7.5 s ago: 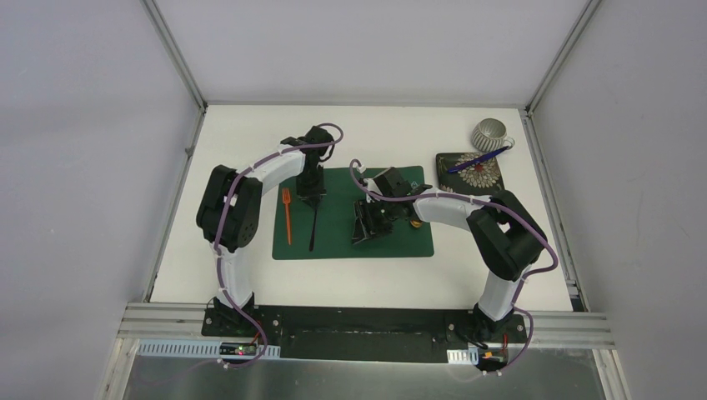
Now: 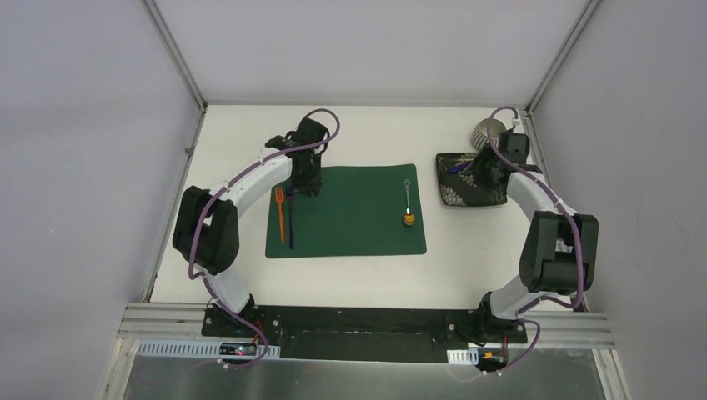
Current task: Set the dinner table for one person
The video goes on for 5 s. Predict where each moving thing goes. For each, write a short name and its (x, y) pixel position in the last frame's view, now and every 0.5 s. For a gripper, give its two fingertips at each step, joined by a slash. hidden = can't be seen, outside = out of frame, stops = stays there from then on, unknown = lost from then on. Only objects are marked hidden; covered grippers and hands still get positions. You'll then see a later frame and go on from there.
gold and silver spoon: (408, 204) (408, 204) (408, 204) (408, 204) (408, 204) (408, 204) (403, 204) (401, 202) (406, 200) (409, 190) (400, 205)
right gripper: (465, 169)/(476, 185) (471, 172)/(482, 188) (456, 166)/(466, 181) (421, 180)/(431, 190) (405, 203)/(415, 208) (402, 209)/(413, 212) (400, 207)/(408, 210) (399, 206)/(405, 208) (405, 205)/(411, 205) (409, 196)/(414, 195) (402, 210)/(407, 207)

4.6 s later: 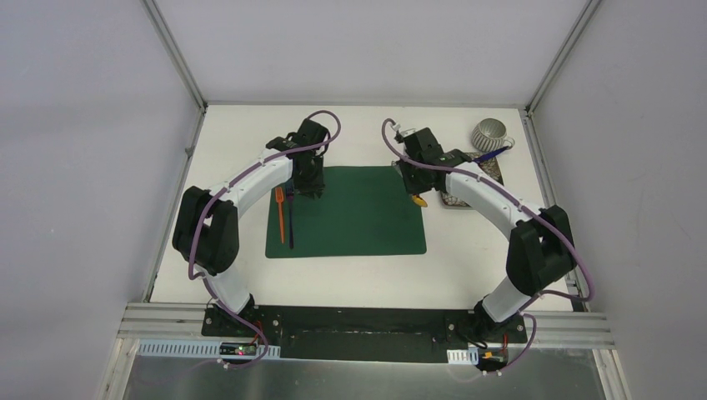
gold and silver spoon: (410, 187) (396, 211) (388, 228) (388, 230) (389, 232) (389, 232) (389, 232) (389, 232) (388, 231) (385, 228) (383, 227)
right gripper: (410, 193)/(415, 192) (400, 216)/(404, 213) (391, 223)/(396, 219) (386, 206)/(396, 204) (378, 203)/(389, 200) (364, 221)/(372, 213) (372, 235)/(378, 225) (373, 236)/(380, 226) (374, 238)/(380, 227) stops

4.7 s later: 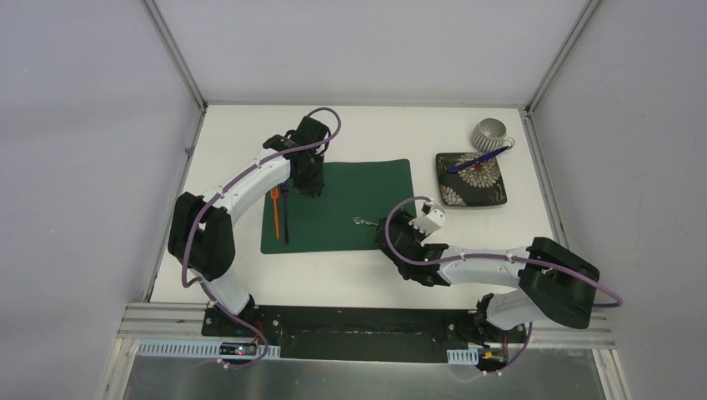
gold and silver spoon: (383, 227) (383, 227) (383, 227) (382, 227) (380, 227) (380, 226) (389, 212) (399, 195) (403, 203) stops
right gripper: (376, 232)/(382, 221) (379, 238)/(387, 226) (383, 244)/(392, 232) (383, 243)/(392, 232) (387, 238)/(394, 228) (390, 233)/(395, 225) (398, 208)/(403, 205) (407, 178)/(413, 180) (406, 185)/(411, 186) (399, 190)/(404, 189) (395, 186)/(400, 184)

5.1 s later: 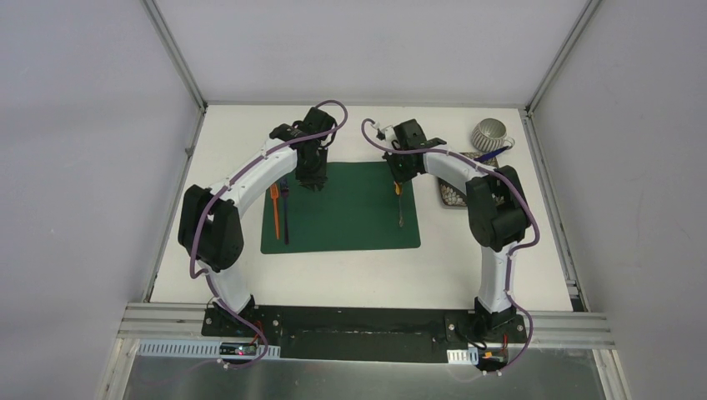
right gripper: (394, 183)/(400, 182) (394, 182)/(403, 181) (394, 180)/(405, 179) (420, 161)/(432, 162) (469, 149)/(481, 154) (474, 131)/(486, 135) (465, 158)/(477, 164) (466, 173)/(477, 183) (466, 175)/(475, 187) (463, 174)/(471, 187) (459, 173)/(466, 185)

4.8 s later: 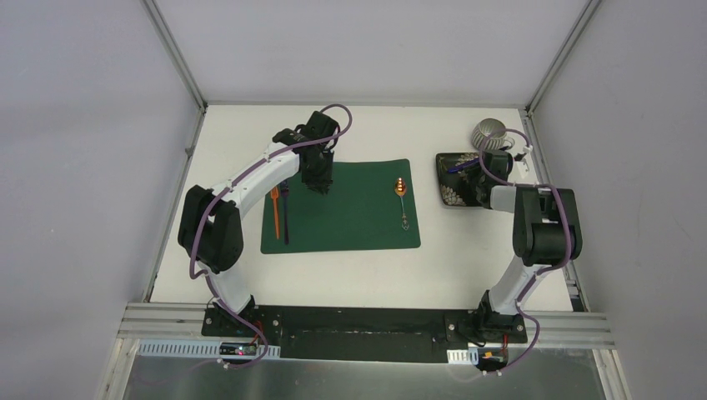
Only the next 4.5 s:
blue knife: (478, 160) (478, 160) (478, 160) (476, 163) (474, 166) (472, 167) (466, 172) (461, 177) stops
right gripper: (460, 173)/(467, 186) (457, 171)/(463, 183) (454, 170)/(459, 181) (452, 173)/(457, 184) (450, 177)/(455, 187) (450, 180)/(455, 190) (449, 184)/(454, 193) (447, 188)/(452, 196) stops

